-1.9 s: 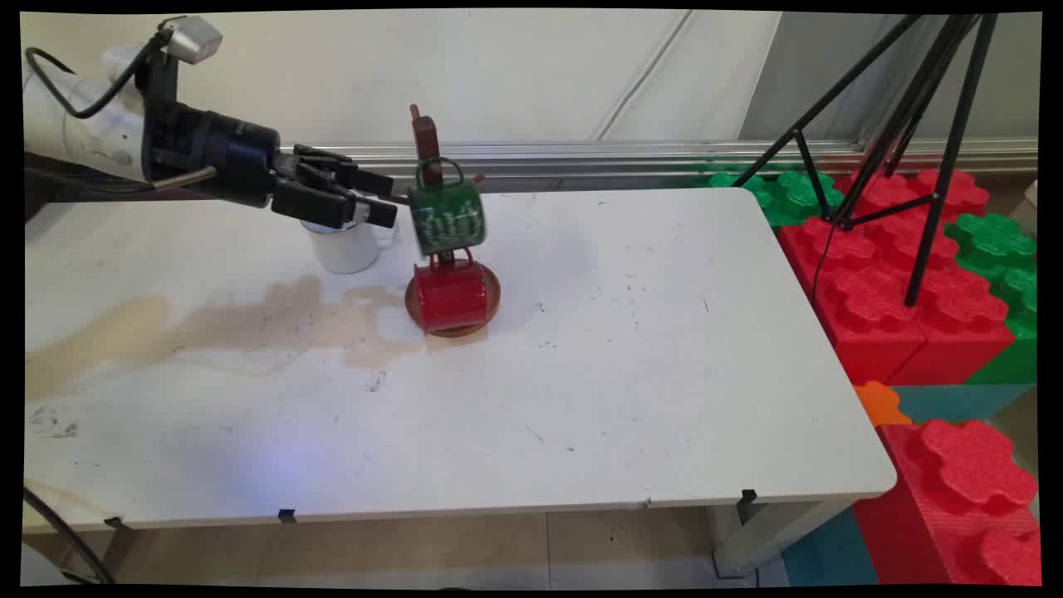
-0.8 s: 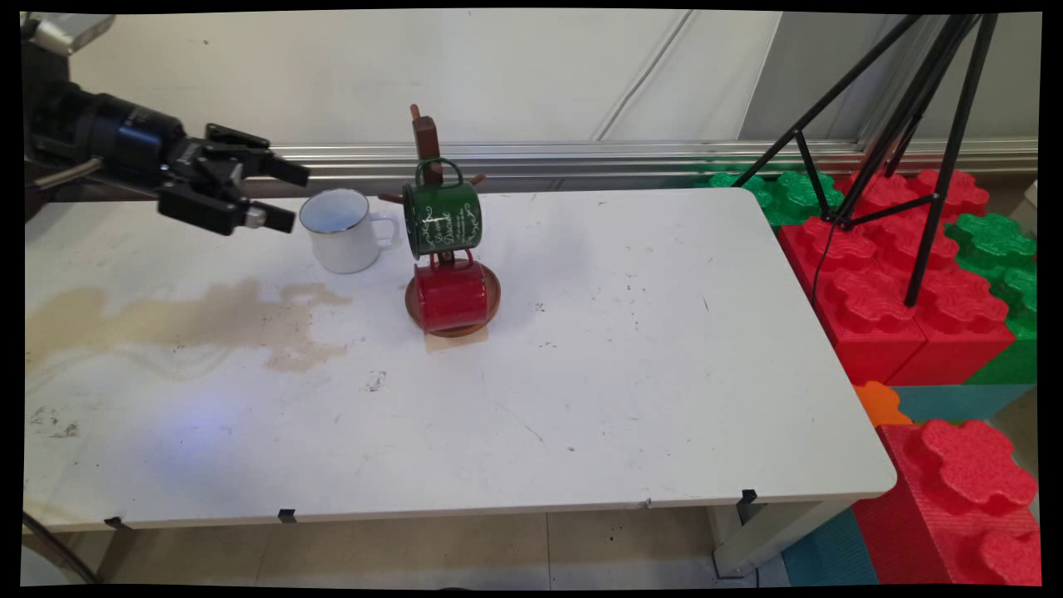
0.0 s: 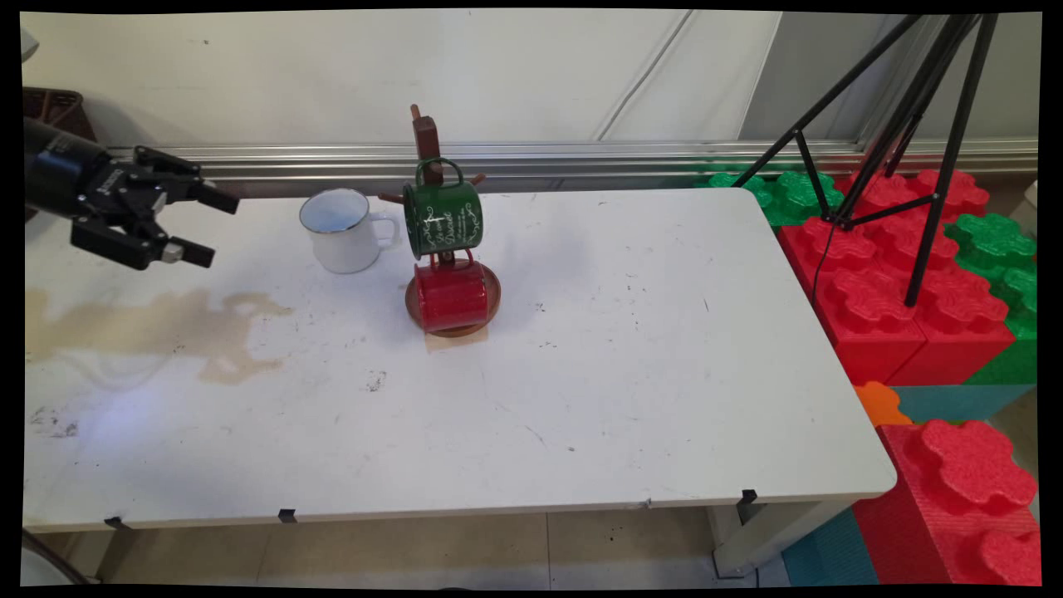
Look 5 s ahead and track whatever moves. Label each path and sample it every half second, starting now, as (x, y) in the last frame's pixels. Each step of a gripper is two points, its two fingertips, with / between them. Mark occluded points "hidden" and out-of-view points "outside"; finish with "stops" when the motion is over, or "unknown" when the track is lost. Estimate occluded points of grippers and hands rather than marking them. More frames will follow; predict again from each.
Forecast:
black robot gripper: (213, 257)/(237, 204) (191, 267)/(220, 213) (193, 289)/(221, 233) (227, 305)/(251, 249) (269, 312)/(288, 259) (309, 319)/(324, 268) (345, 327)/(356, 279) (380, 336)/(387, 290) (411, 338)/(412, 294) (428, 335)/(427, 292) (440, 333)/(437, 292)

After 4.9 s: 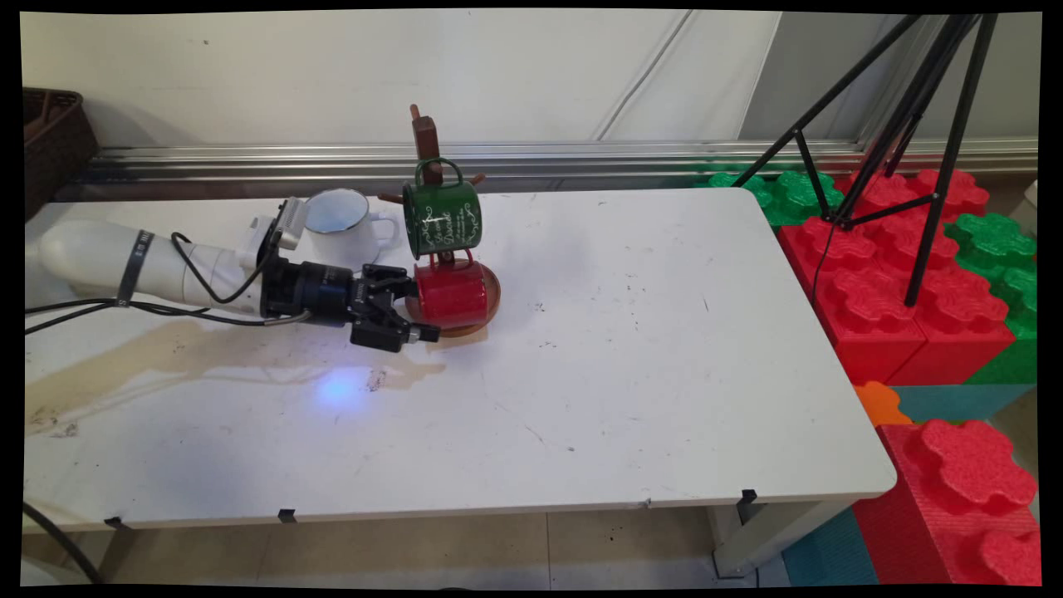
red mug: (450, 292) (454, 294) (457, 296) (457, 296) (451, 302) (433, 322) (396, 321) (359, 319) (309, 306) (262, 301) (244, 307)
black robot gripper: (438, 334)/(435, 291) (447, 325)/(445, 300) (455, 317)/(454, 309) (457, 318)/(455, 309) (451, 329)/(449, 319) (428, 352)/(428, 342) (389, 354)/(389, 344) (350, 355)/(351, 345) (296, 342)/(299, 332) (246, 338)/(249, 328) (226, 342)/(230, 332)

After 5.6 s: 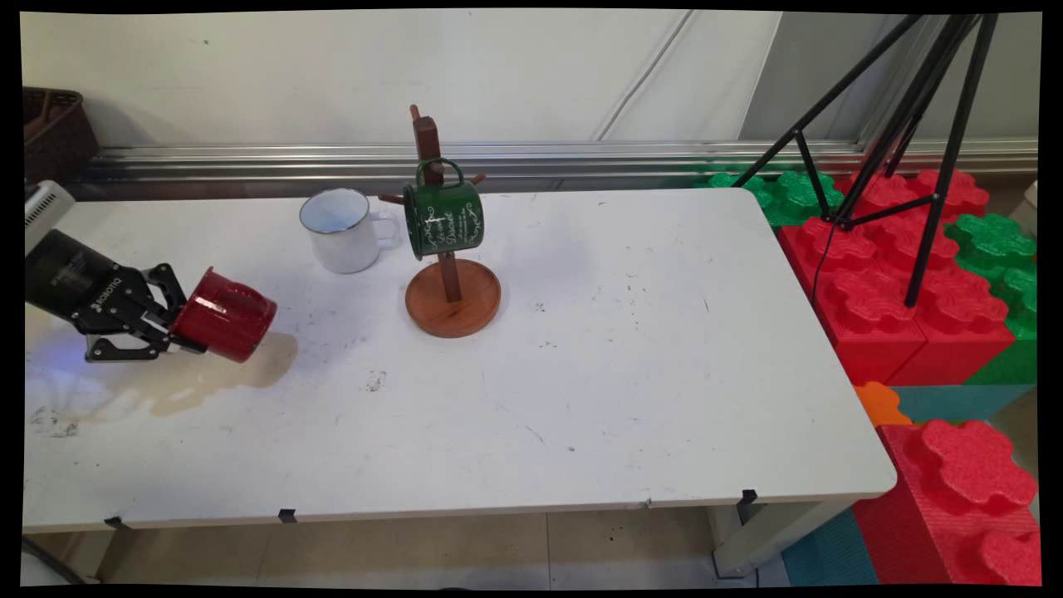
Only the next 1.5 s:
red mug: (224, 316) (221, 321) (217, 327) (217, 354)
black robot gripper: (204, 349)/(209, 339) (202, 353)/(207, 343) (195, 358)/(200, 350) (182, 376)/(207, 356)

